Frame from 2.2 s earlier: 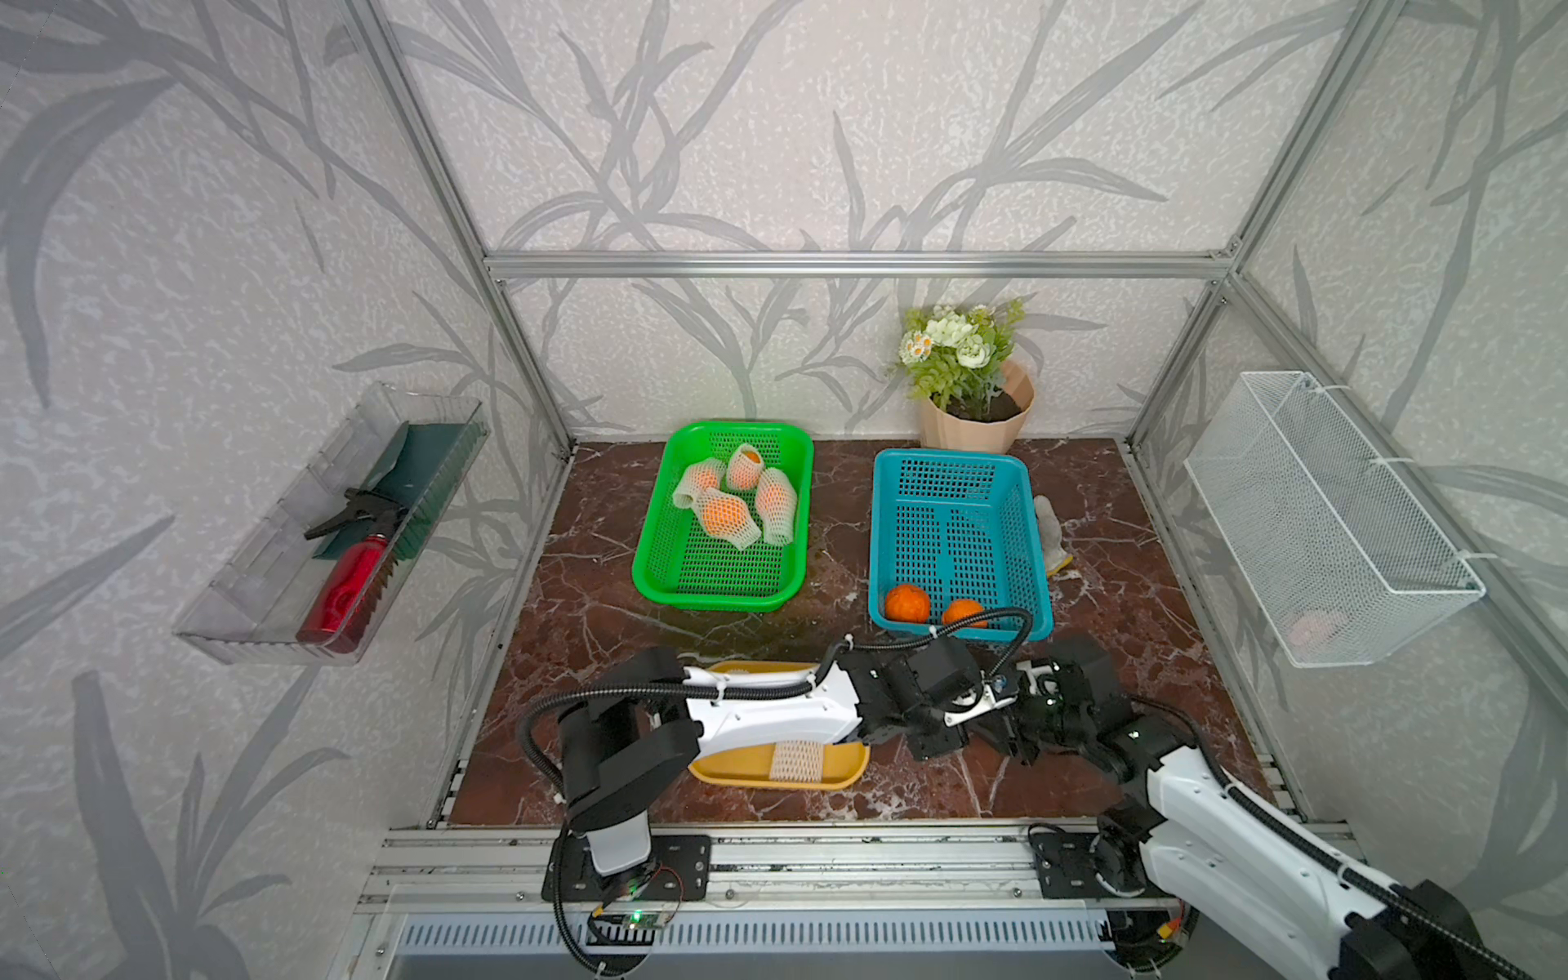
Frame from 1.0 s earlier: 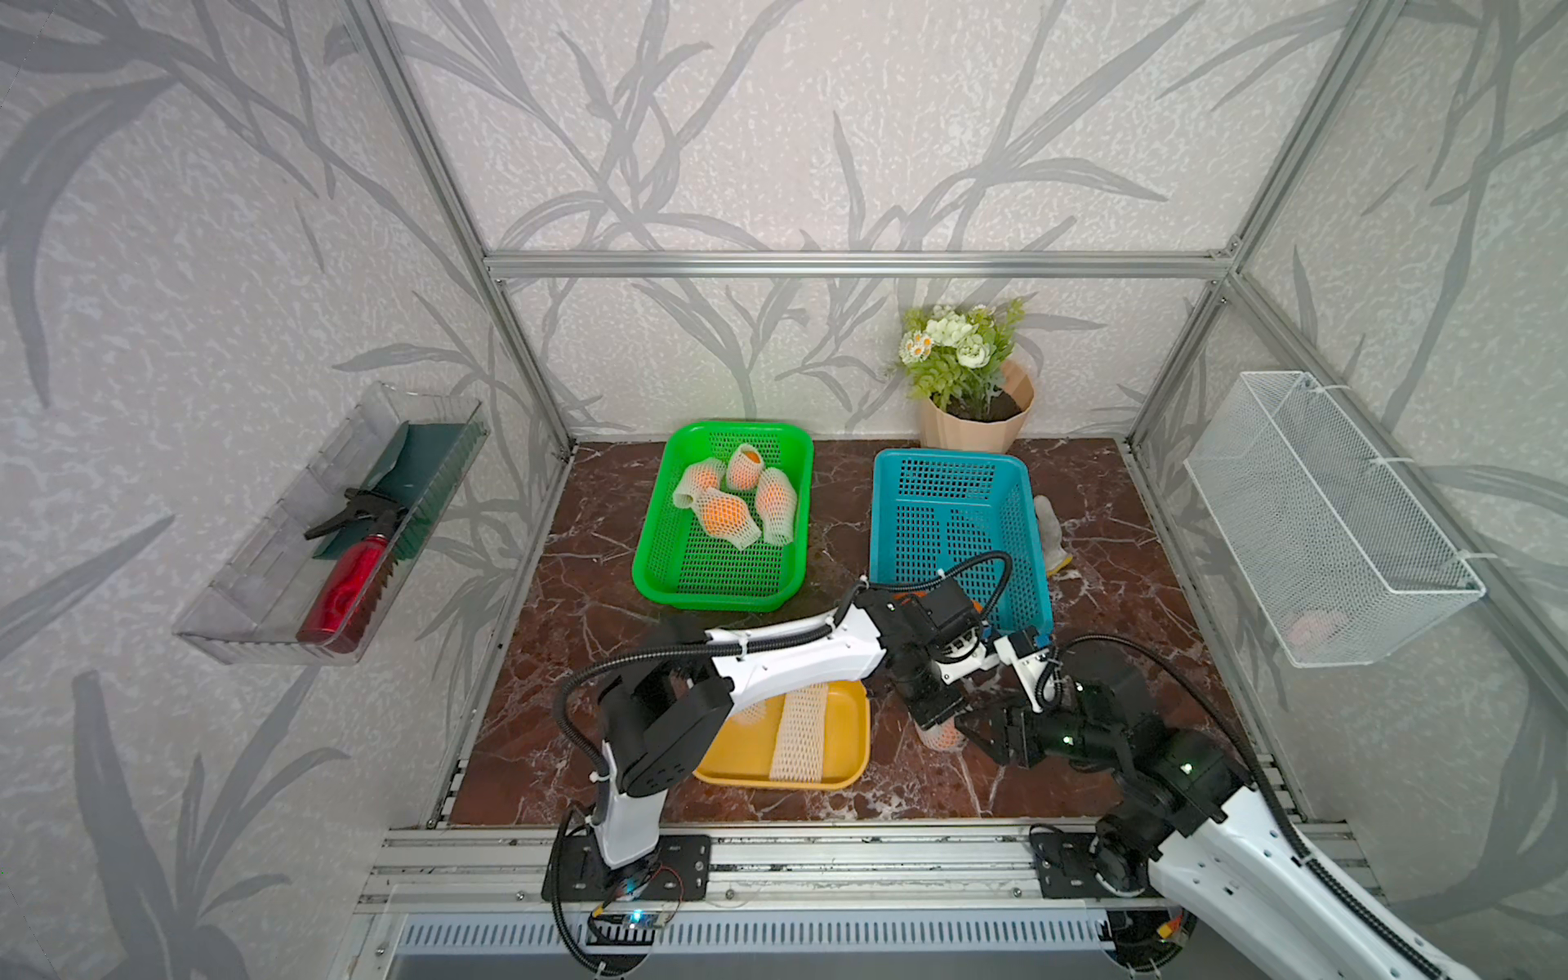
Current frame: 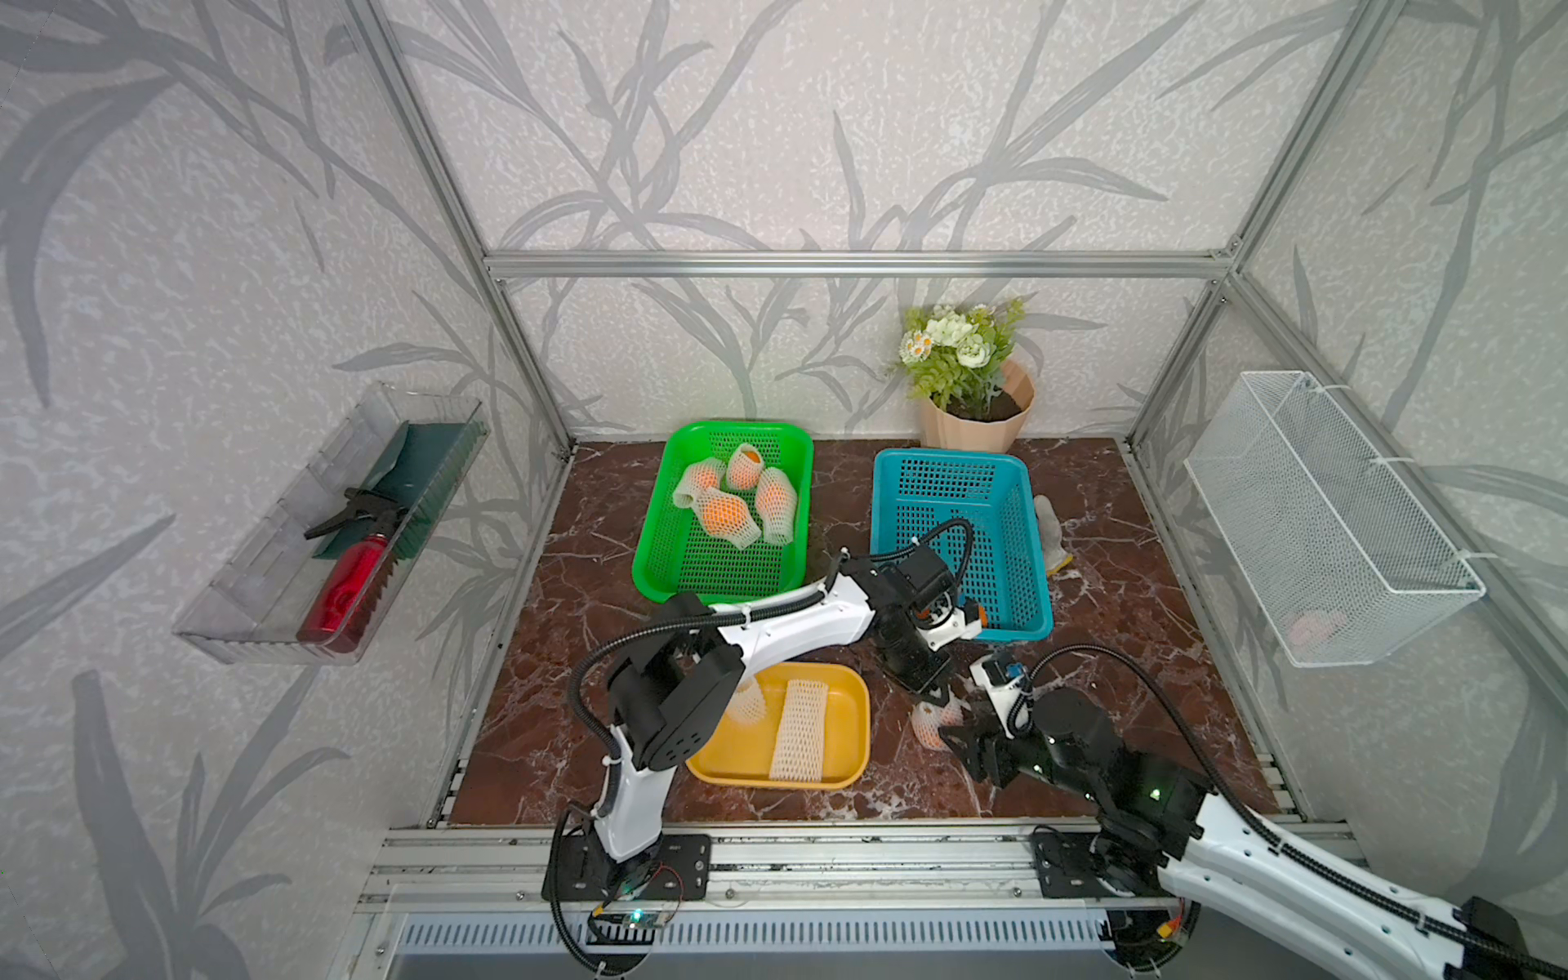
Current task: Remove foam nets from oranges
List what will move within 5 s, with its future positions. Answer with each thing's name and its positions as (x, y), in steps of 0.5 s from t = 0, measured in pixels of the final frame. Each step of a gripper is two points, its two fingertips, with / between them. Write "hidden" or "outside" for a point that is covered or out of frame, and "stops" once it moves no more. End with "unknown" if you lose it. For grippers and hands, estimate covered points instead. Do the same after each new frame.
orange: (936, 725) (936, 728) (939, 730) (947, 727) (956, 715) (960, 703) hidden hidden hidden hidden (968, 703)
white foam net: (936, 720) (937, 723) (941, 723) (950, 712) (952, 691) (930, 678) (912, 683) (921, 688) (912, 686) (859, 708) (812, 734)
left gripper: (933, 703)/(951, 693) (938, 705)/(954, 693) (938, 694)/(952, 683) (929, 663)/(945, 650) (902, 645)/(921, 623) (865, 676)/(881, 648) (869, 717)/(885, 692) (892, 708)/(907, 686) (890, 691)/(902, 676) (840, 715)/(851, 703) (801, 744)/(814, 730)
right gripper: (941, 735)/(963, 713) (942, 729)/(961, 708) (946, 722)/(964, 703) (953, 712)/(970, 695) (949, 690)/(963, 679) (924, 674)/(936, 663) (906, 682)/(917, 668) (914, 686)/(927, 671) (917, 690)/(937, 668) (937, 715)/(959, 684) (956, 736)/(979, 700)

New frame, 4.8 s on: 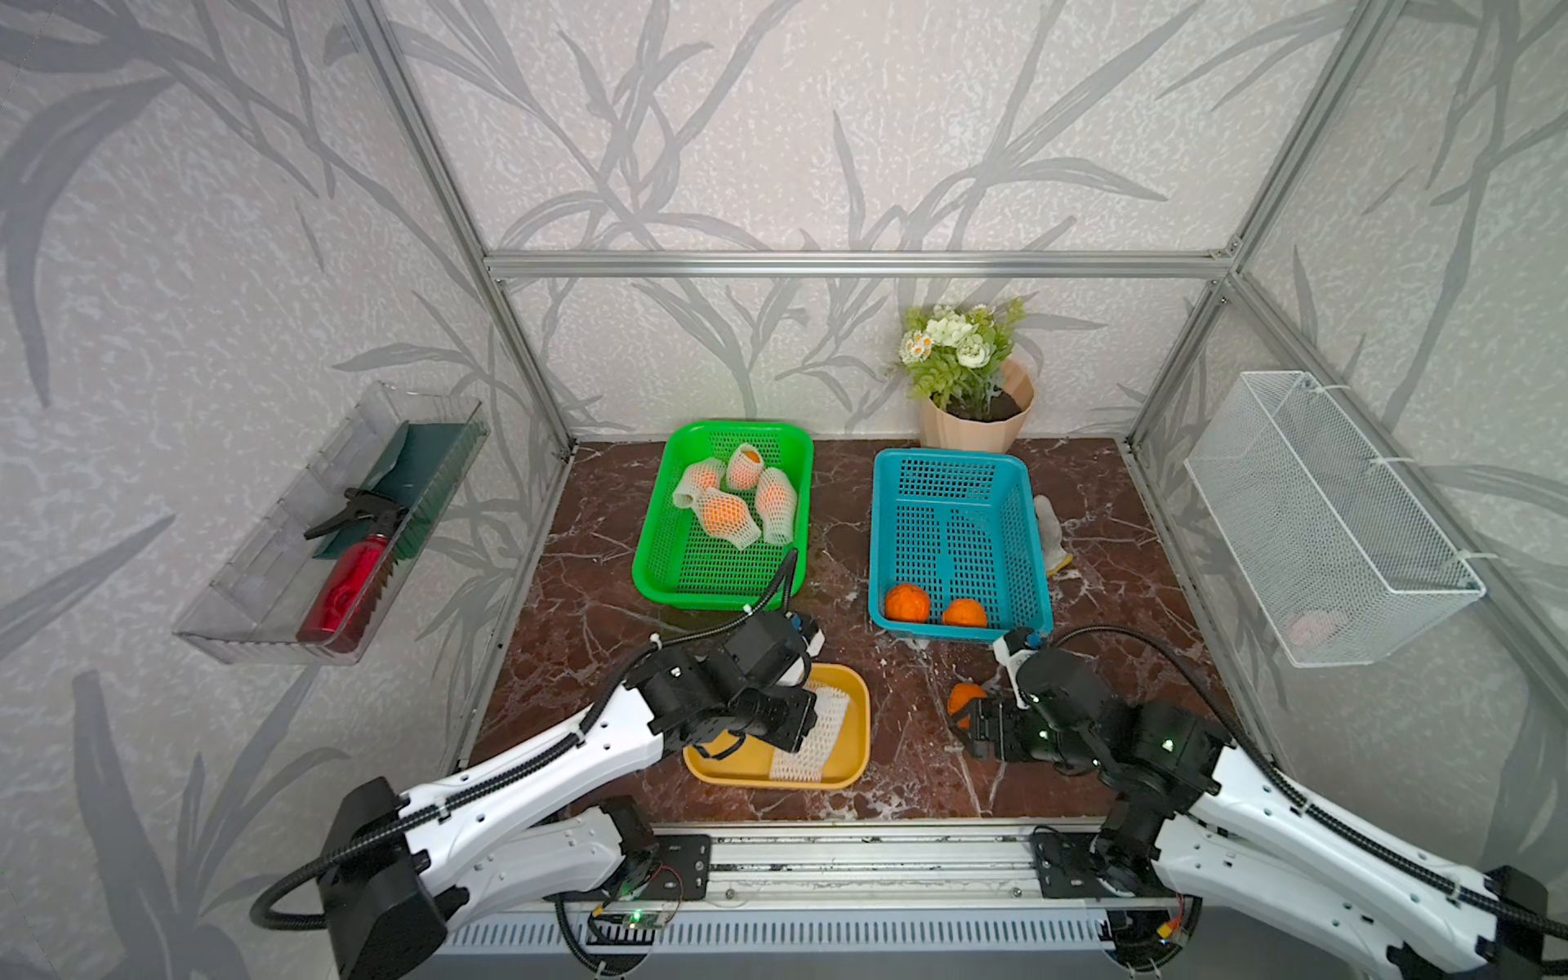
orange: (968, 703) (968, 703) (968, 703) (968, 703) hidden hidden hidden hidden (943, 576) stops
left gripper: (794, 747)/(806, 733) (811, 740)/(826, 725) (828, 728)/(843, 708) (805, 713)/(827, 678) (772, 702)/(797, 654) (766, 694)/(793, 641) (760, 686)/(789, 628) (750, 685)/(779, 625) (762, 674)/(781, 630) (755, 635)/(773, 600) (734, 577)/(759, 546)
right gripper: (956, 737)/(975, 701) (956, 735)/(985, 698) (953, 725)/(983, 693) (951, 718)/(977, 689) (951, 701)/(977, 674) (951, 657)/(974, 633) (951, 614)/(972, 591) (943, 582)/(963, 562) (933, 572)/(961, 570) (929, 579)/(952, 576) (929, 596)/(938, 580)

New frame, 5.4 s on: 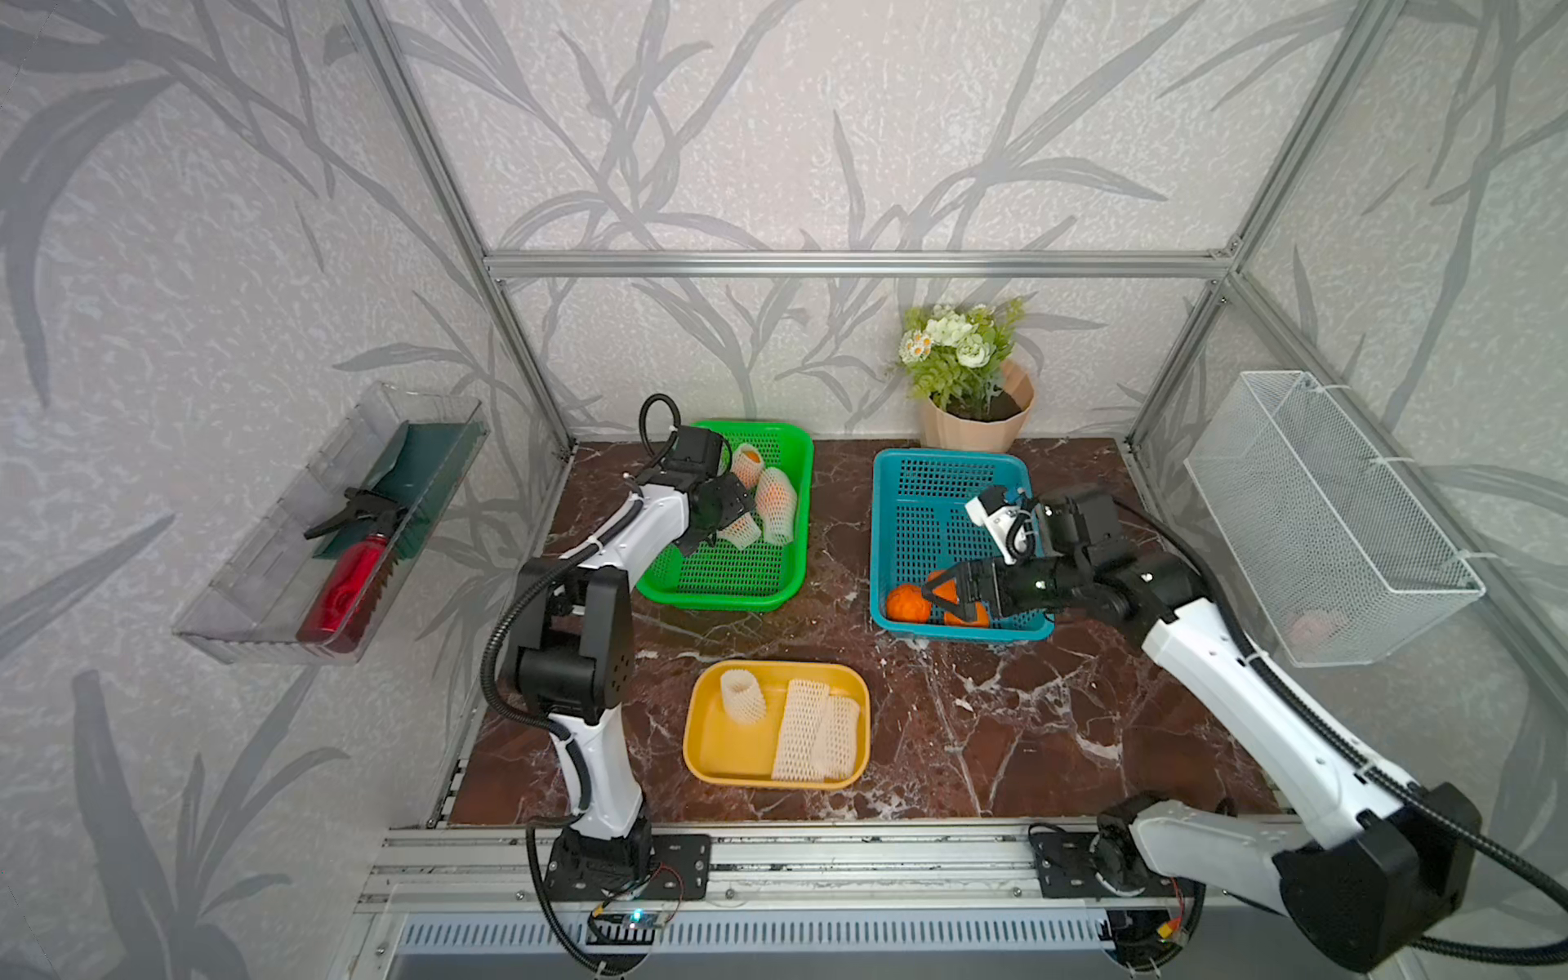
orange: (723, 514) (733, 514) (733, 514) (728, 513) (755, 510) (853, 617) (916, 708) (943, 733) stops
white foam net: (728, 517) (735, 517) (735, 517) (732, 517) (760, 519) (854, 627) (918, 718) (946, 742) (956, 747) (951, 745) (949, 735)
left gripper: (718, 532)/(747, 502) (715, 529)/(742, 495) (715, 529)/(742, 495) (709, 528)/(736, 493) (737, 523)/(764, 489) (840, 626)/(869, 595) (901, 714)/(937, 692) (924, 740)/(965, 718) (931, 742)/(973, 720) (929, 740)/(970, 718) (955, 697)/(972, 655)
right gripper: (929, 610)/(926, 583) (933, 632)/(941, 605) (931, 632)/(938, 608) (928, 631)/(940, 606) (929, 633)/(941, 608) (947, 680)/(960, 657) (964, 731)/(979, 708) (968, 762)/(985, 740) stops

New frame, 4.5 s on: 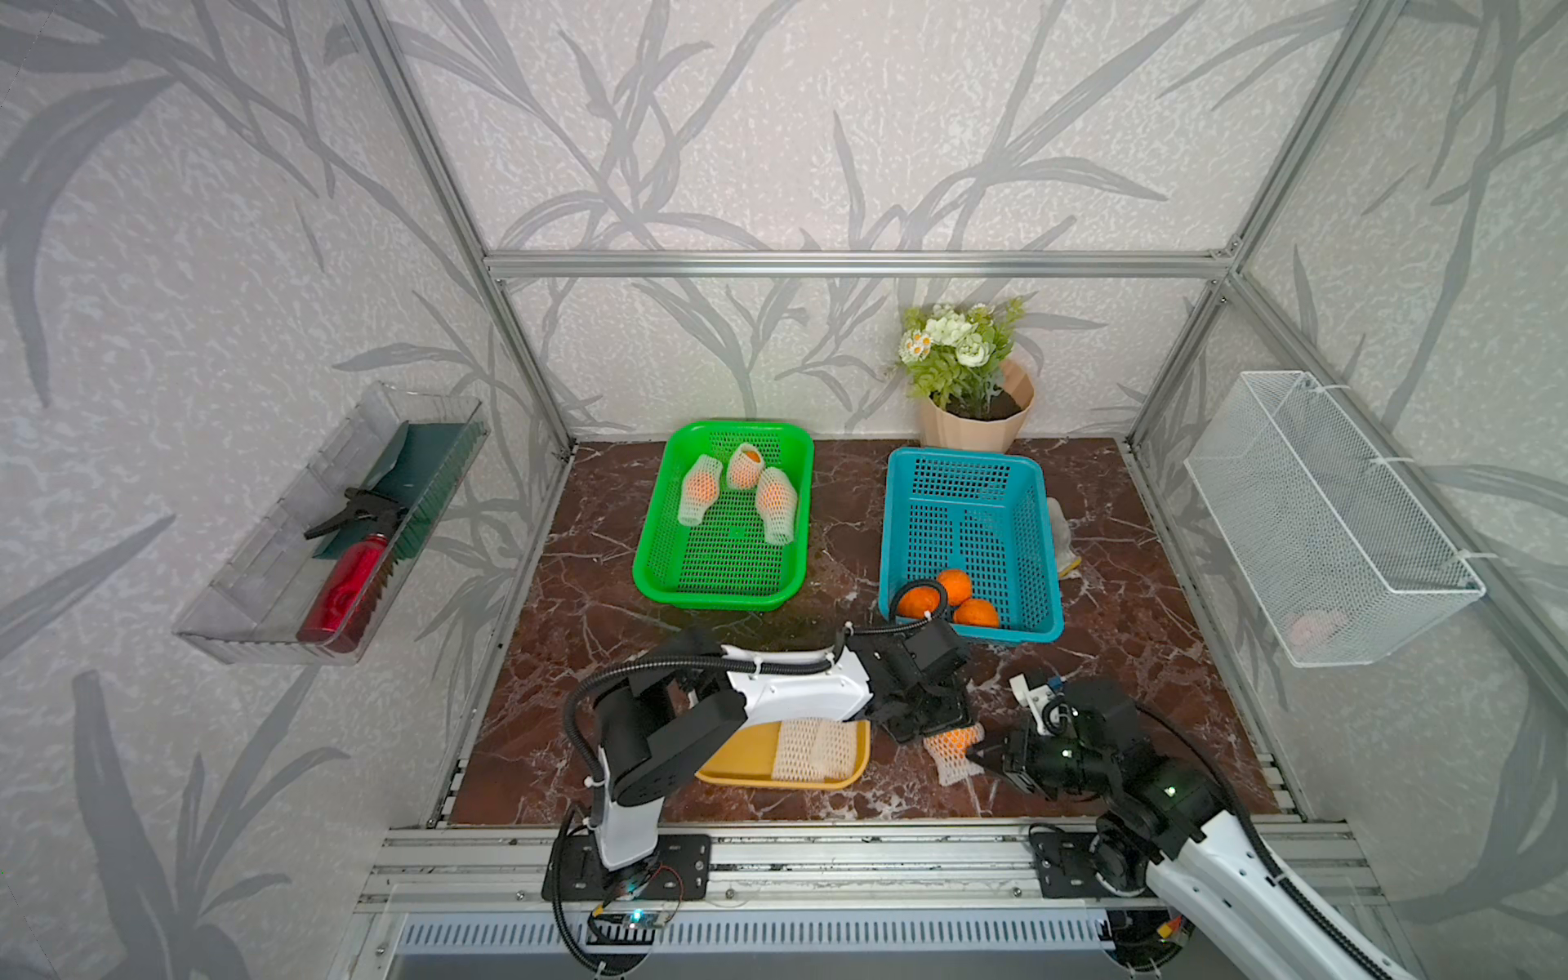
white foam net: (951, 745) (949, 735) (948, 729) (946, 724) (946, 717) hidden hidden hidden (938, 715) stops
left gripper: (929, 740)/(970, 718) (955, 697)/(972, 655) (937, 798)/(963, 758) (933, 802)/(952, 767) (933, 777)/(953, 748) (940, 765)/(960, 740) (939, 753)/(961, 729) (932, 737)/(959, 714) (925, 721)/(956, 699) (925, 711)/(952, 690) (926, 703)/(948, 684)
right gripper: (965, 755)/(983, 735) (965, 751)/(983, 735) (965, 740)/(983, 727) (967, 737)/(983, 723) (966, 734)/(981, 719) (965, 731)/(980, 716) (964, 725)/(978, 711) (961, 717)/(974, 703) (958, 710)/(971, 695) (952, 706)/(966, 691) (946, 703)/(960, 688)

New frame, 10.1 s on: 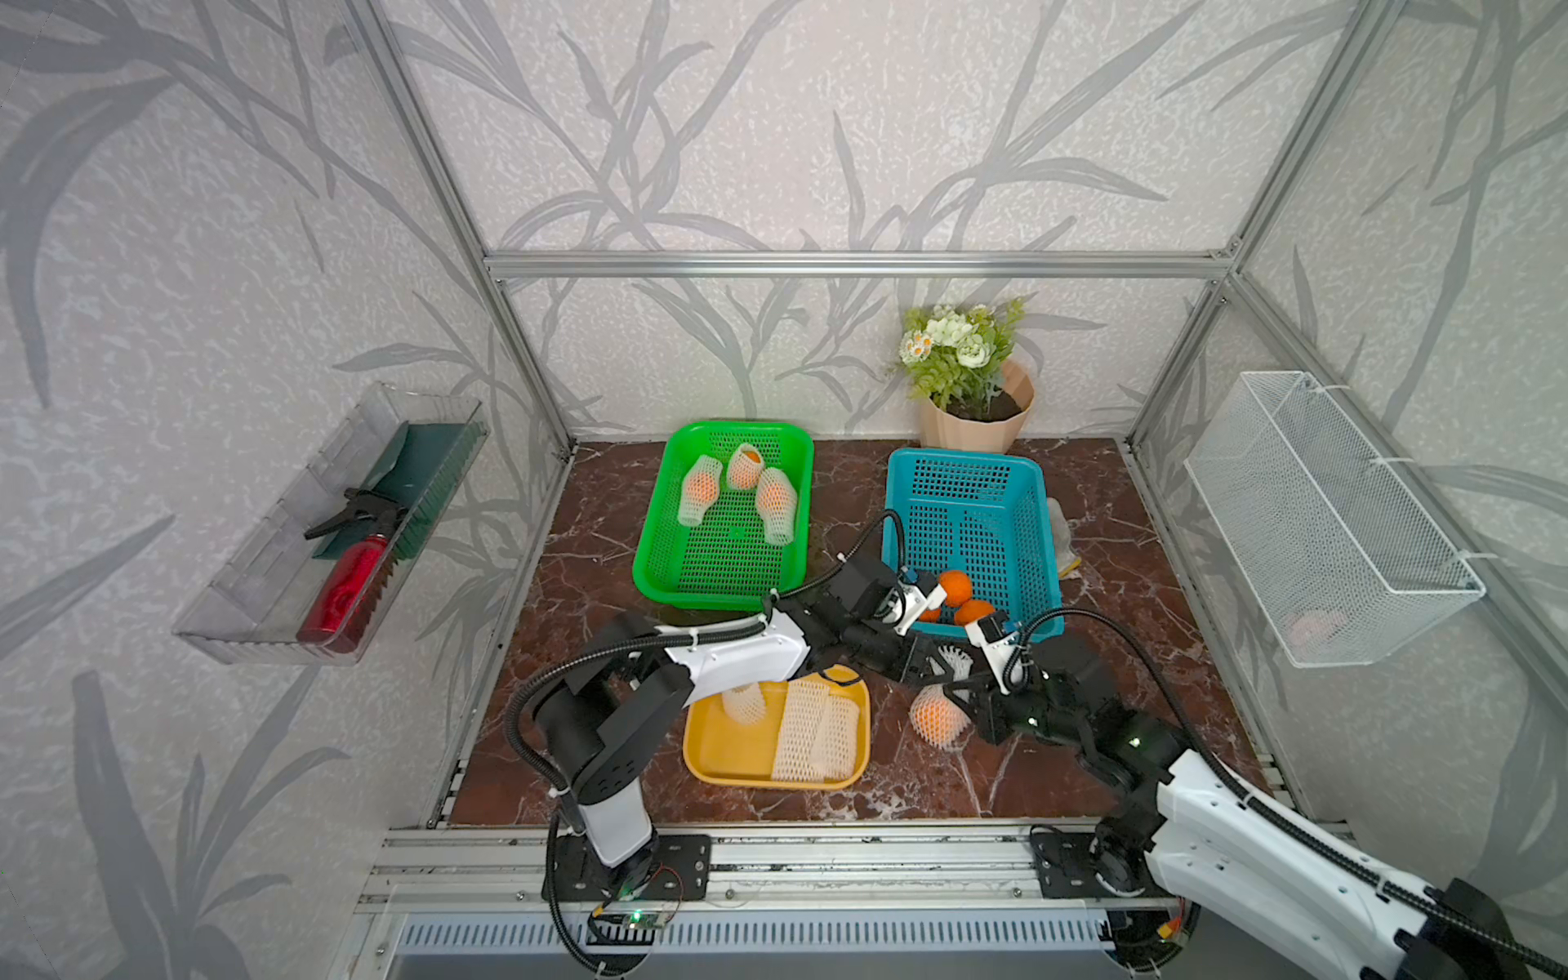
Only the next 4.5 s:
orange: (938, 718) (938, 714) (935, 713) (933, 713) (933, 713) (929, 707) (908, 709) (898, 709) stops
white foam net: (941, 703) (941, 694) (938, 689) (936, 688) (934, 688) (931, 674) (923, 649) (889, 660) (840, 694) (791, 728)
left gripper: (931, 684)/(948, 671) (927, 701)/(945, 687) (925, 707)/(943, 692) (926, 708)/(945, 693) (922, 702)/(939, 687) (921, 686)/(936, 671) (915, 667)/(928, 652) (883, 676)/(896, 664) (836, 704)/(851, 698) (789, 732)/(805, 731)
right gripper: (943, 693)/(965, 676) (942, 685)/(960, 673) (936, 678)/(953, 668) (929, 674)/(947, 664) (929, 672)/(946, 658) (935, 652)/(958, 637) (949, 673)/(979, 646) (943, 692)/(973, 660) (923, 707)/(948, 674) (903, 722)/(924, 688)

